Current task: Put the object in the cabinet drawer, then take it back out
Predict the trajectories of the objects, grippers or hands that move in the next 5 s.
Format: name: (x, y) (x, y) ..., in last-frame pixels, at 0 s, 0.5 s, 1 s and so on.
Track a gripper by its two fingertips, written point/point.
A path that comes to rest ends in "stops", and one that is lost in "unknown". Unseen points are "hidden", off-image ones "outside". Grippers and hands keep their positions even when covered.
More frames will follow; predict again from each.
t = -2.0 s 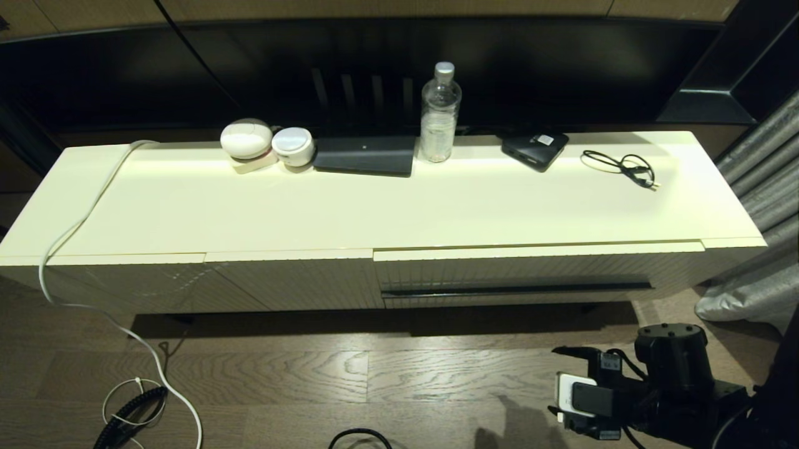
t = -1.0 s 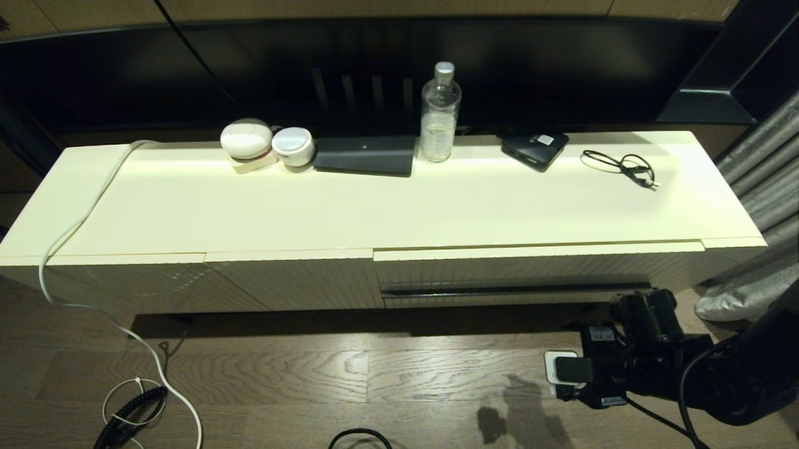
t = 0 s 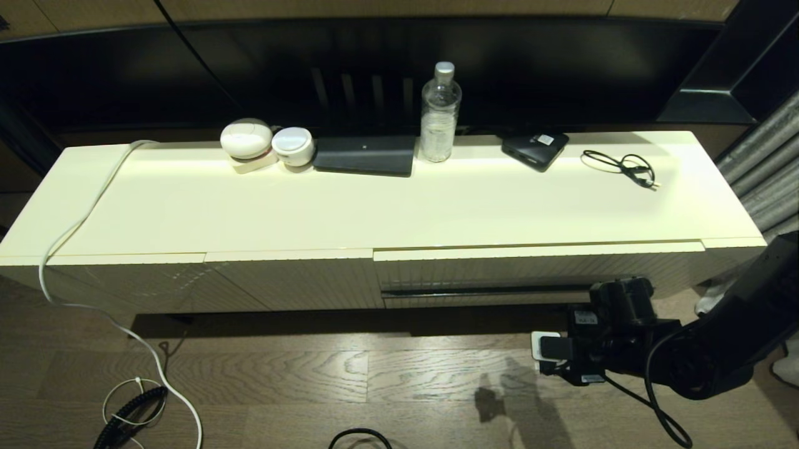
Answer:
cream drawer with black handle: (529, 264) (529, 264) (529, 264) (529, 264) (529, 264) (529, 264) (530, 266) (532, 271) (535, 281) (539, 290) (539, 292)
robot's right gripper: (559, 371)/(558, 316) (557, 363)/(557, 310) (552, 350)/(555, 299) (546, 345)/(550, 296) (541, 339)/(545, 291) (538, 336)/(543, 289) (538, 344)/(542, 297) (541, 360)/(543, 311) (554, 395)/(553, 341) (570, 422)/(567, 361) (594, 390)/(596, 343)

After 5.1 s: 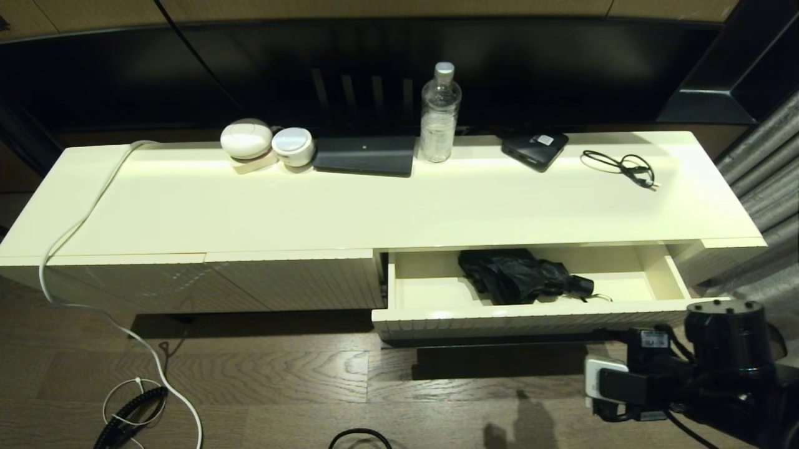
cream drawer with black handle: (539, 292) (539, 292) (539, 292) (539, 292) (539, 292) (541, 297) (544, 311) stops
black folding umbrella: (517, 274) (517, 274) (517, 274) (517, 274) (517, 275) (517, 280) (519, 296) stops
robot's right gripper: (601, 384)/(603, 341) (676, 319)/(676, 318) (617, 298)/(617, 297) (577, 284)/(577, 283) (578, 300)/(578, 299) (585, 324)/(585, 322) (595, 352)/(595, 351) (598, 340)/(598, 338) (598, 283)/(599, 282) (565, 305)/(570, 266) (573, 322)/(571, 268)

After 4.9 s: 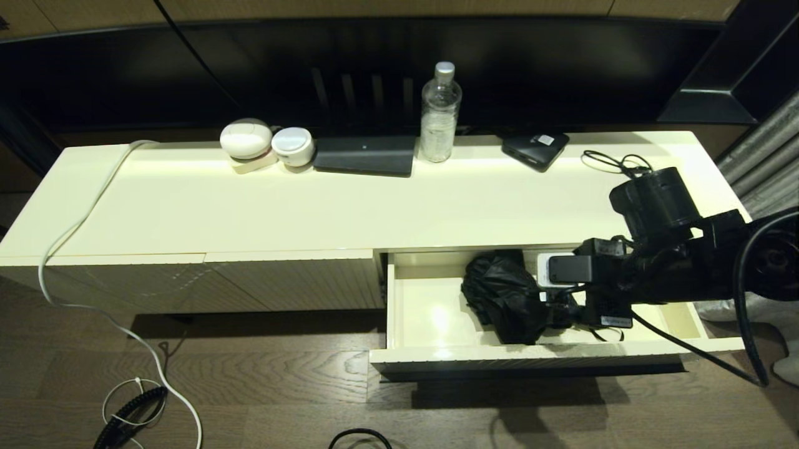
black folding umbrella: (521, 301) (521, 301) (521, 301) (521, 301) (521, 301) (521, 301) (521, 302) (522, 308) (543, 307) (571, 289) (595, 211)
robot's right gripper: (569, 319)/(569, 267) (567, 318)/(566, 263) (555, 321)/(552, 266) (549, 324)/(547, 270) (543, 331)/(544, 278) (541, 339)/(542, 287) (538, 337)/(539, 296) (540, 328)/(540, 319) (559, 324)/(559, 318) (586, 299)/(586, 295) (612, 217)/(612, 215)

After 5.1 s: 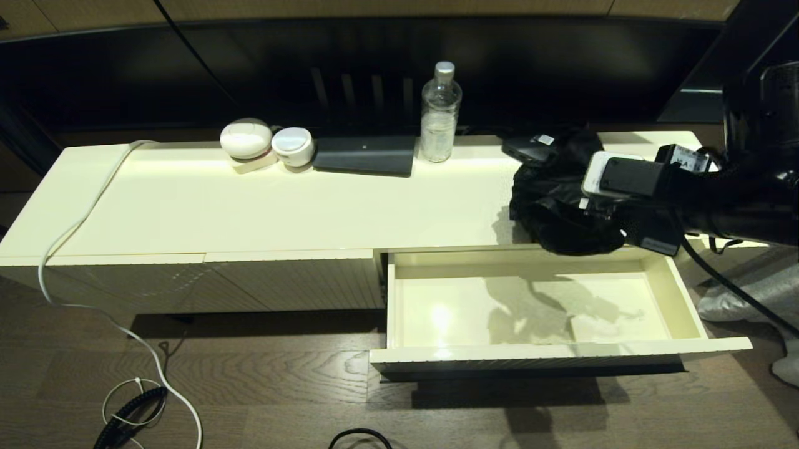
black folding umbrella: (598, 200) (567, 169) (540, 161) (538, 177) stops
robot's right gripper: (614, 206)/(615, 204) (584, 159)/(585, 158) (557, 161)/(558, 159) (551, 177)/(574, 144) (587, 238)/(617, 181) (649, 367)/(649, 363) (641, 421)/(641, 419) (601, 428)/(602, 426) (580, 398)/(580, 397) (568, 368)/(569, 367) (555, 342)/(555, 341)

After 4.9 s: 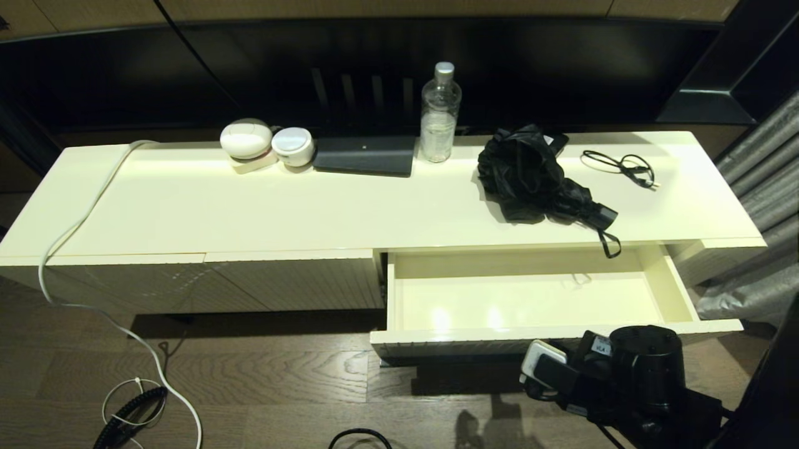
cream drawer with black handle: (542, 302) (537, 284) (531, 268) (528, 262) stops
robot's right gripper: (557, 347)/(557, 346) (542, 312)/(542, 311) (533, 279)/(534, 278) (532, 254)/(533, 253) (553, 266)/(554, 265) (637, 268)/(638, 267) outside outside outside outside outside

